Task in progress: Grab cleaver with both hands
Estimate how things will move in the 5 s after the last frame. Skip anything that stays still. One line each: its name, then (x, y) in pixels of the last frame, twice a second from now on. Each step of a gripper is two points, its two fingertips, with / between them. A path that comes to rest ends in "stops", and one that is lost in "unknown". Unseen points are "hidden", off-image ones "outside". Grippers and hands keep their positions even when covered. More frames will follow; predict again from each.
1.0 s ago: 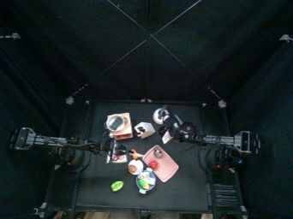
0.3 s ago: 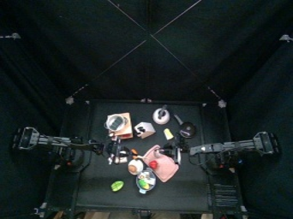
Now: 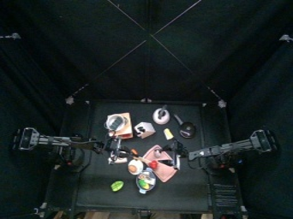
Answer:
toy cleaver with black handle: (141, 159) (143, 153) (145, 151) (146, 152) (147, 153) (146, 153) (146, 154) (146, 152) (146, 150) stops
robot's left gripper: (133, 152)/(131, 157) (133, 148)/(132, 153) (132, 150)/(131, 155) (135, 150)/(134, 155) (135, 150)/(134, 154) (133, 148)/(132, 153) (134, 148)/(133, 153) (134, 148)/(133, 153) (133, 145)/(133, 150) (135, 145)/(135, 149) (136, 145)/(135, 150)
robot's right gripper: (160, 162)/(160, 151) (157, 163)/(158, 152) (157, 160)/(158, 149) (157, 161)/(158, 151) (158, 160)/(159, 152) (163, 158)/(165, 150) (165, 149)/(172, 142) (166, 150)/(171, 144) (164, 151)/(166, 142) (160, 156)/(161, 146) (159, 155)/(159, 147)

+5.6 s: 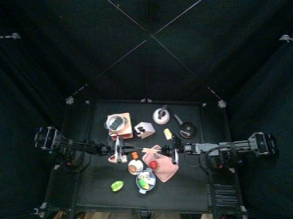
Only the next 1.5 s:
toy cleaver with black handle: (148, 150) (147, 155) stops
robot's left gripper: (135, 147)/(135, 151) (137, 153)/(136, 158) stops
robot's right gripper: (159, 153)/(159, 152) (160, 159)/(160, 158) stops

